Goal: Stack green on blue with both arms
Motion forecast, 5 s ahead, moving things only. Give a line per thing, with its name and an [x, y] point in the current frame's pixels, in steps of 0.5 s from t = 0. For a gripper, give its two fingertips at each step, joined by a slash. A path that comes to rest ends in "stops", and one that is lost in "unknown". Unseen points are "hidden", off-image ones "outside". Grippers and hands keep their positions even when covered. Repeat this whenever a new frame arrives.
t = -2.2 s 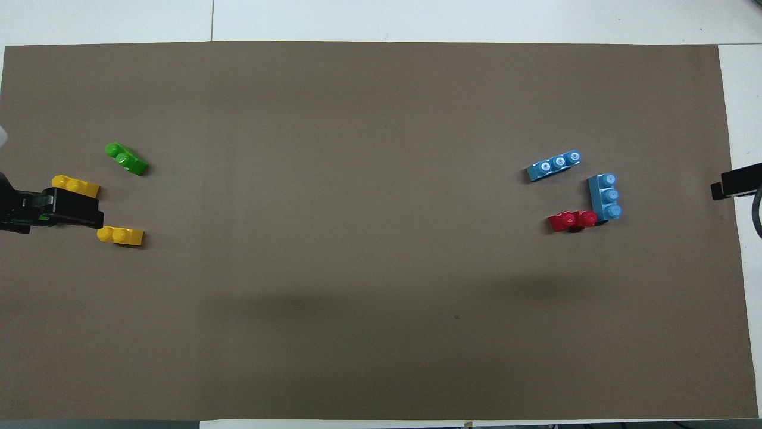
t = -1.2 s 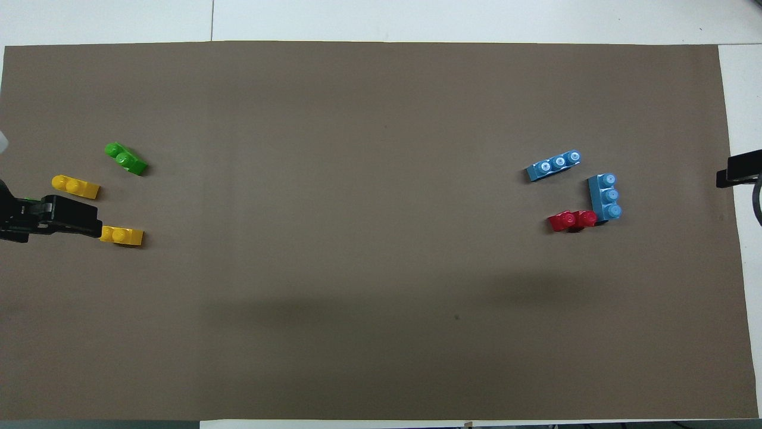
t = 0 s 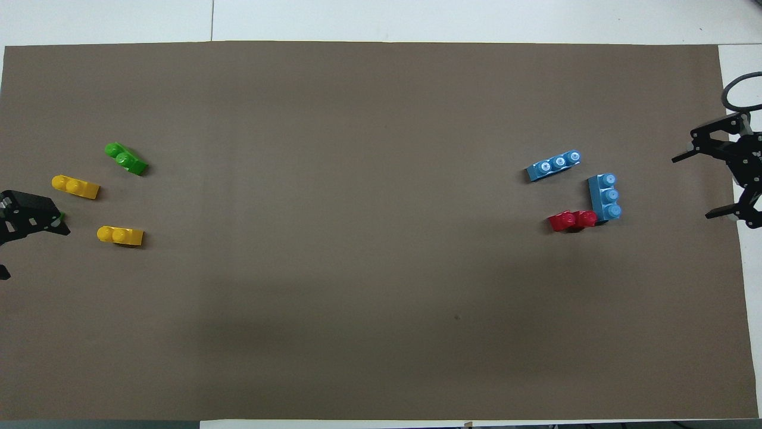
robot's left gripper: [59, 229]/[3, 270] [76, 199]/[33, 242] [100, 173]/[65, 212] [103, 152]/[71, 189] [112, 144]/[80, 177] [106, 135]/[76, 169] [113, 122]/[85, 155] [122, 129]/[96, 162] [129, 136]/[104, 166] [129, 139]/[110, 162] [124, 144]/[115, 156]
robot's right gripper: [709, 211]/[678, 161] [690, 200]/[665, 149] [659, 181]/[637, 132] [623, 168]/[607, 121] [611, 170]/[596, 127] [594, 190]/[577, 149] [594, 189]/[577, 149] [594, 183]/[578, 143] [580, 190]/[564, 152] [580, 191]/[564, 154] [577, 179]/[571, 164]

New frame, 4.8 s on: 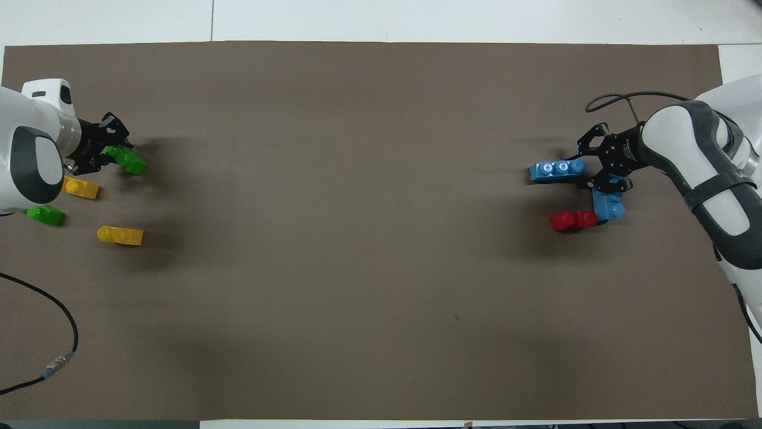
green brick: [125, 160] [124, 158] [130, 156] [156, 159] [181, 163] [239, 174] [309, 202] [349, 237] [353, 242] [354, 249] [359, 252]
blue brick: [557, 170] [554, 176] [529, 178] [476, 189] [422, 200] [388, 216] [380, 232] [375, 243] [375, 250] stops
robot's left gripper: [127, 143]/[114, 159] [124, 144]/[114, 155] [123, 141]/[112, 152] [127, 138]/[118, 153] [150, 143]/[147, 160] [227, 165]/[228, 182] [311, 191]/[312, 208] [344, 228]/[343, 245] [342, 232]/[342, 249] [344, 238]/[344, 254] [350, 243]/[350, 259]
robot's right gripper: [578, 182]/[569, 160] [576, 177]/[569, 164] [550, 172]/[544, 158] [516, 158]/[510, 142] [439, 196]/[434, 180] [417, 227]/[414, 211] [401, 243]/[398, 228] [398, 251]/[395, 236] [399, 256]/[395, 241] stops

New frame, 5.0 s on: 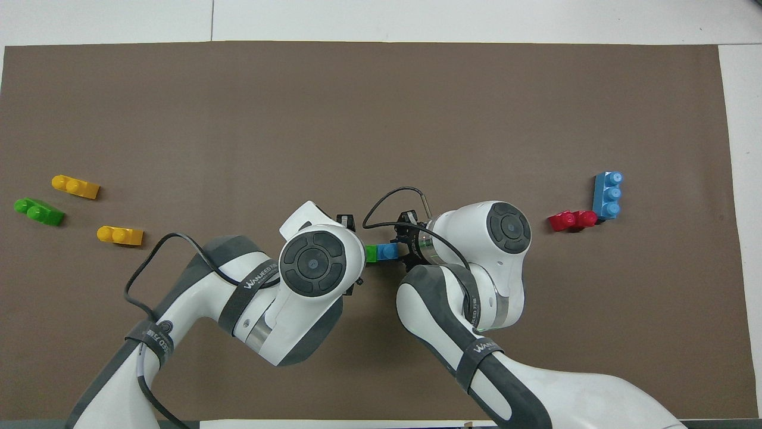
robot's left gripper: [350, 243]/[350, 259] [348, 241]/[348, 258] [355, 244]/[355, 260] [355, 244]/[355, 260] [356, 229]/[355, 273] [353, 226]/[353, 270] [313, 198]/[314, 244] [256, 167]/[256, 214] [218, 143]/[209, 191] [181, 140]/[150, 181] [149, 151]/[101, 178]
robot's right gripper: [399, 257]/[395, 242] [399, 257]/[395, 242] [399, 257]/[395, 242] [399, 257]/[395, 242] [406, 268]/[396, 233] [448, 251]/[436, 214] [533, 223]/[504, 185] [619, 199]/[571, 180] [687, 197]/[628, 201] [737, 190]/[672, 196] [738, 193]/[673, 198]

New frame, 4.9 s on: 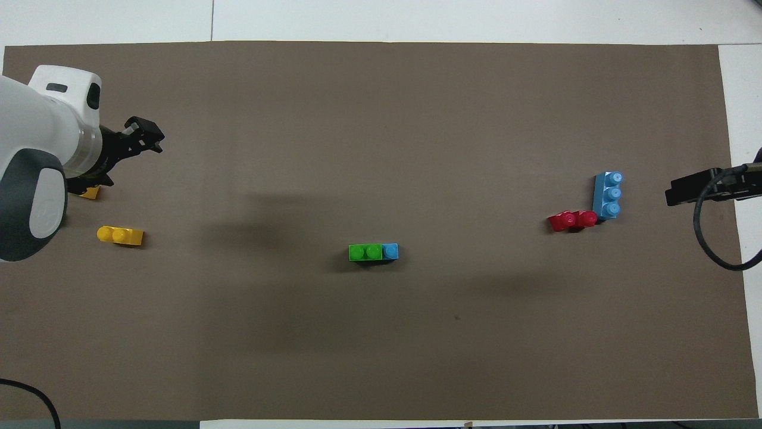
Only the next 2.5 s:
robot's left gripper: [153, 147]/[108, 178] [127, 160]/[70, 176] [87, 176]/[22, 184] [93, 180]/[29, 190] stops

